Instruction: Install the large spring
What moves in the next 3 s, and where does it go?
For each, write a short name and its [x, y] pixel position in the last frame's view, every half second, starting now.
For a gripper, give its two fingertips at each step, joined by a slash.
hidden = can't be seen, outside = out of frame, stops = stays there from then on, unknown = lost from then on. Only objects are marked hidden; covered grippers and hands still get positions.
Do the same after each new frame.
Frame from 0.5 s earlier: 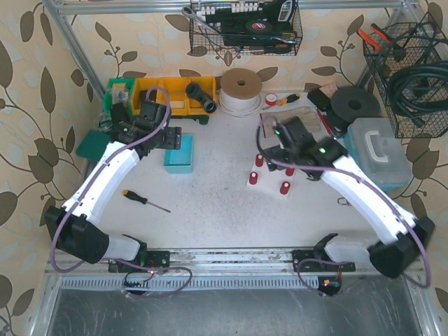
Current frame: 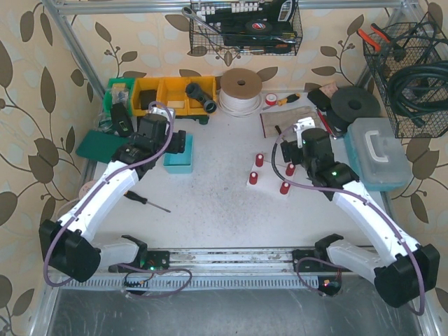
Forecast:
robot's left gripper: [160, 131]/[184, 135] [133, 149]/[158, 150] [127, 160]/[151, 158] [126, 151]/[150, 150] [134, 149]/[157, 148] [129, 145]/[154, 145] [126, 161]/[151, 159]
robot's right gripper: [287, 142]/[316, 134] [299, 143]/[327, 138] [306, 158]/[333, 157] [302, 154]/[327, 152] stops

